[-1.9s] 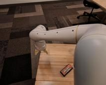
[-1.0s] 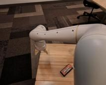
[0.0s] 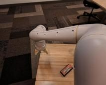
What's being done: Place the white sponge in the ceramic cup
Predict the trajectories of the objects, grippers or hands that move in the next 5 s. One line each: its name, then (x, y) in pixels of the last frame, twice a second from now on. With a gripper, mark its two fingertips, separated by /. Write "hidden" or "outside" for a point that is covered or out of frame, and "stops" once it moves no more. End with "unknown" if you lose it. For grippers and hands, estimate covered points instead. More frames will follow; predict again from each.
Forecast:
robot's right gripper: (37, 56)/(47, 54) (37, 56)/(47, 54) (37, 56)/(47, 54) (41, 55)/(52, 54) (53, 58)/(64, 56) (53, 58)/(64, 56) (62, 60)/(73, 61) (76, 62)/(87, 62) (77, 61)/(88, 61) (80, 61)/(92, 62) (90, 62)/(103, 66)

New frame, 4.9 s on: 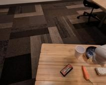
white sponge: (102, 71) (102, 71) (102, 71) (102, 71) (102, 71) (102, 71) (102, 71) (102, 71) (101, 71) (96, 67) (92, 64)
robot's right gripper: (88, 62)/(102, 65) (96, 63)/outside (100, 67)/outside (102, 66)/outside (101, 66)/outside (101, 68)/outside (101, 67)/outside (101, 66)/outside (100, 67)/outside (101, 70)/(101, 70) (90, 64)/(90, 64)

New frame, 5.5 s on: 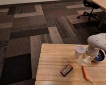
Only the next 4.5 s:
white sponge: (87, 60) (88, 54) (86, 52) (83, 49) (81, 49) (81, 49) (81, 49) stops
robot's right gripper: (87, 58)/(88, 58) (87, 51)/(88, 51) (86, 50)/(87, 50) (82, 46)/(82, 46) (79, 45)/(80, 45) (80, 46)/(81, 46) (80, 46)/(81, 46) (79, 45)/(79, 45) (78, 45)/(79, 45) (76, 46)/(81, 46)

